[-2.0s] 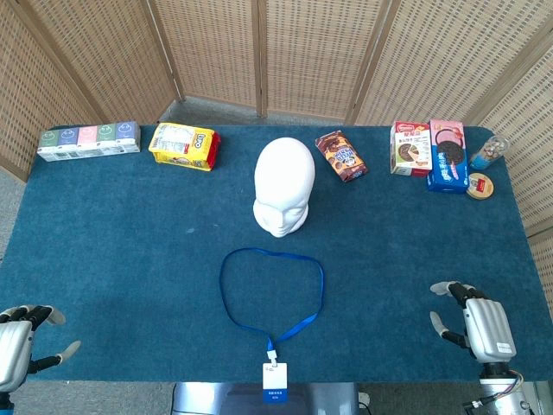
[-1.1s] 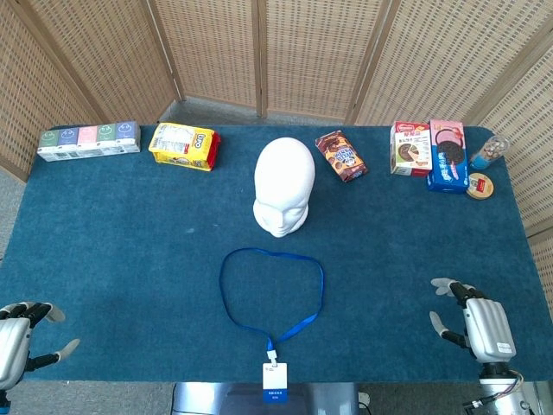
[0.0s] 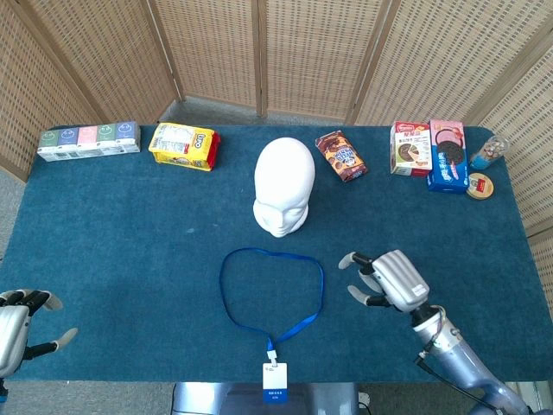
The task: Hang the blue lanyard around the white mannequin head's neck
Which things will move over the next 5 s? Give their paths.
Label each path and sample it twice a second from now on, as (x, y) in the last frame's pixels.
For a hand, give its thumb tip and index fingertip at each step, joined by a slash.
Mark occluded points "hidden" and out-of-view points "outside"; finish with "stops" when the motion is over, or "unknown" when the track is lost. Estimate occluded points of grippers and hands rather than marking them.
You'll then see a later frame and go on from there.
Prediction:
left hand: (76, 329)/(61, 308) (79, 326)/(65, 304) (85, 324)/(71, 301) (86, 326)/(73, 304) (87, 327)/(74, 305) (86, 327)/(73, 305) (86, 326)/(72, 305) (83, 327)/(70, 305) (81, 328)/(67, 307) (82, 328)/(69, 305) (83, 328)/(70, 304)
right hand: (349, 287)/(340, 266) (327, 292)/(314, 278) (318, 293)/(305, 281) (322, 290)/(308, 281) (324, 289)/(312, 282) (327, 288)/(318, 282) (326, 289)/(316, 282) (322, 290)/(311, 284) (318, 291)/(308, 284) (320, 291)/(311, 284) (322, 290)/(314, 285)

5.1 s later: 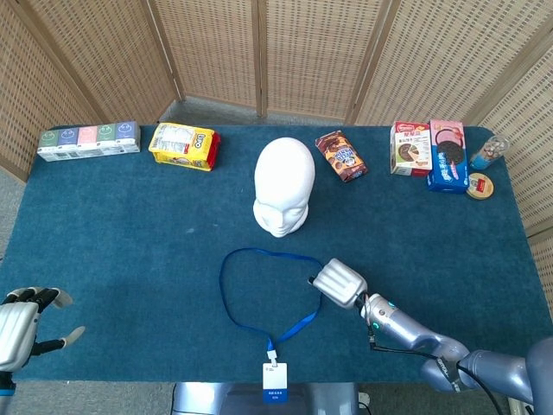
left hand: (84, 328)/(71, 303) (83, 327)/(70, 300) (83, 326)/(71, 297) (81, 326)/(69, 296) (80, 326)/(68, 295) (80, 326)/(68, 295) (88, 325)/(79, 292) (110, 311)/(109, 277) (145, 299)/(158, 272) (169, 296)/(188, 277) (187, 296)/(207, 281)
right hand: (322, 290)/(314, 285) (320, 290)/(311, 284) (319, 290)/(309, 284) (317, 290)/(308, 284) (314, 290)/(307, 284) stops

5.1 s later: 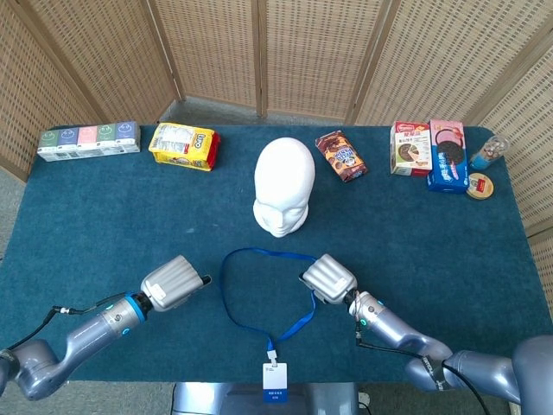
blue lanyard with badge: (270, 318) (270, 318) (270, 318) (270, 318) (270, 318) (270, 318) (270, 318) (271, 318) (271, 319) (269, 316) (266, 304)
left hand: (190, 296)/(210, 282) (207, 288)/(225, 278) (218, 286)/(235, 280) (221, 286)/(239, 280) (222, 286)/(238, 281) (224, 285)/(236, 282) (224, 285)/(233, 282) (224, 284)/(230, 282) (223, 282)/(228, 279) (218, 276)/(224, 272) (210, 266)/(216, 261)
right hand: (311, 289)/(305, 283) (312, 288)/(306, 282) (314, 287)/(308, 280) (314, 286)/(308, 279) (315, 286)/(309, 279) (315, 286)/(309, 279) (315, 286)/(309, 279) (315, 286)/(309, 279) (315, 285)/(310, 279) (316, 284)/(312, 278) (322, 280)/(319, 274)

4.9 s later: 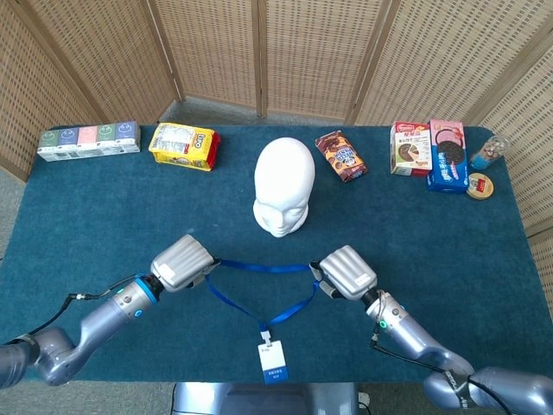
blue lanyard with badge: (266, 310) (265, 282) (264, 259) (263, 234) (263, 219) (263, 199) (264, 178) (271, 180) (276, 180) (280, 181) (284, 181)
left hand: (212, 268)/(218, 264) (202, 257)/(208, 252) (196, 239)/(202, 231) (190, 220)/(196, 210) (190, 199)/(194, 187) (193, 177)/(198, 166) (199, 158)/(203, 149) (211, 155)/(217, 147) (220, 156)/(226, 149) (225, 160)/(231, 152) (223, 164)/(229, 156)
right hand: (321, 283)/(317, 276) (329, 271)/(327, 265) (327, 249)/(327, 243) (329, 225)/(329, 218) (330, 202)/(330, 196) (328, 177)/(328, 171) (323, 153)/(324, 147) (326, 147)/(326, 141) (332, 145)/(332, 139) (344, 148)/(345, 142) (352, 151)/(353, 145)

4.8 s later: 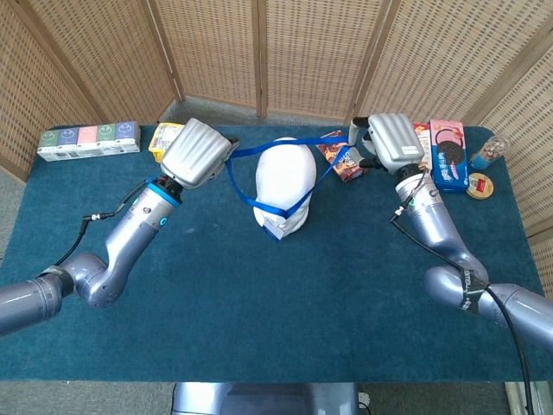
blue lanyard with badge: (283, 181) (284, 181) (286, 185) (289, 187) (285, 200) (268, 245) stops
left hand: (224, 163)/(230, 155) (221, 167)/(227, 159) (222, 172)/(228, 163) (222, 175)/(228, 166) (223, 181)/(228, 160) (224, 188)/(221, 159) (209, 199)/(194, 178) (157, 232)/(139, 214) (117, 282)/(99, 265) (96, 310)/(83, 292) (86, 322)/(74, 298)
right hand: (351, 150)/(352, 144) (354, 154)/(355, 148) (358, 158)/(359, 153) (359, 162)/(359, 157) (357, 166)/(360, 161) (355, 167)/(367, 166) (373, 169)/(387, 172) (405, 196)/(419, 201) (418, 242)/(430, 246) (415, 276)/(425, 267) (416, 291)/(426, 272)

